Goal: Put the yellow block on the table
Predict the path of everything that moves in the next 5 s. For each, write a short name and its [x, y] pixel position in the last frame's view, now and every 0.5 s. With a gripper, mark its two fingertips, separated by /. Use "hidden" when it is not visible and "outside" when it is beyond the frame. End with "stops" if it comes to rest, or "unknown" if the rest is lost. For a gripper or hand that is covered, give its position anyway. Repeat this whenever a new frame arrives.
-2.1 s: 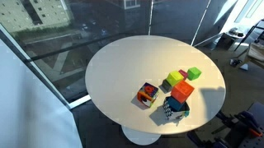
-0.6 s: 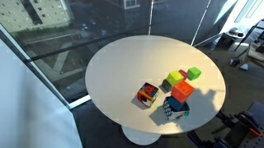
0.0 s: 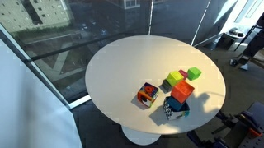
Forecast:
gripper: [251, 54]/[242, 64] [239, 57]/[229, 65] [233, 56]/[222, 64] [233, 57]/[222, 64] [227, 61]/[215, 68] [214, 67]/[200, 73] [202, 74]/[187, 79] [195, 74]/[180, 78] [190, 74]/[175, 78] [188, 74]/[172, 78] [187, 74]/[172, 78]

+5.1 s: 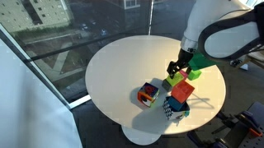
yellow block: [175, 78] [175, 78] [177, 78] [181, 77] [185, 77] [193, 76] [199, 79] [198, 82] [198, 85] [197, 88] [197, 88]
gripper: [187, 73]/[172, 78] [187, 74]/[172, 78] [183, 76]/[175, 78] [186, 74]/[178, 76] [192, 75]/[184, 77] [200, 73]/[192, 76] [205, 75]/[197, 79] [207, 78]/[199, 83] [205, 80]/[197, 84] [208, 75]/[195, 83] [215, 72]/[202, 80]

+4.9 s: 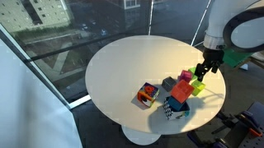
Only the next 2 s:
gripper: [213, 73]/[200, 80] [228, 69]/[214, 79] [240, 65]/[226, 76] [247, 61]/[232, 71] [252, 60]/[237, 71]

